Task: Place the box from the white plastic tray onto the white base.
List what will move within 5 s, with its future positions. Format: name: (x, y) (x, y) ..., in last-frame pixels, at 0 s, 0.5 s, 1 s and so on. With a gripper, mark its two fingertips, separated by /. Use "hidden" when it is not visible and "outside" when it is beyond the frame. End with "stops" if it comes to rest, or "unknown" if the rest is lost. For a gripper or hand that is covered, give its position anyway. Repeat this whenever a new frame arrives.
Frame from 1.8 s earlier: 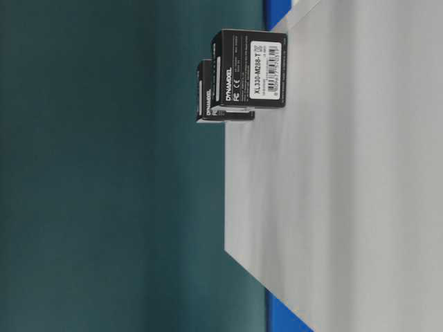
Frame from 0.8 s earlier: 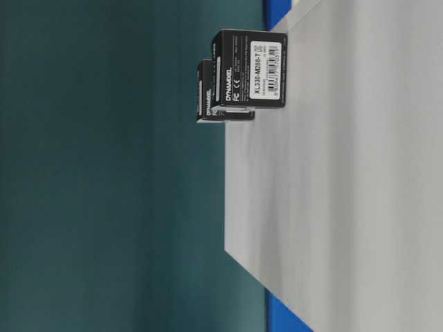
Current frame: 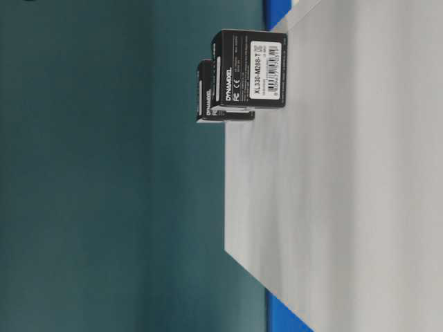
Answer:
black Dynamixel box: hidden hidden hidden hidden hidden hidden (143, 6) (193, 19) (249, 35) (277, 44) (285, 45)
black robot gripper: outside outside outside outside outside outside (158, 0)/(144, 6) (206, 5)/(190, 24) (263, 17)/(240, 45) (293, 31)/(263, 55) (306, 31)/(273, 55)

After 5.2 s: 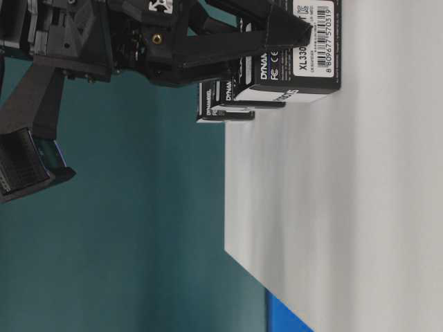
black robot gripper: (312, 32)/(277, 55) (314, 28)/(278, 53) (315, 27)/(278, 53) (329, 28)/(277, 61) (302, 37)/(250, 68) (172, 48)/(143, 57) outside outside outside outside outside

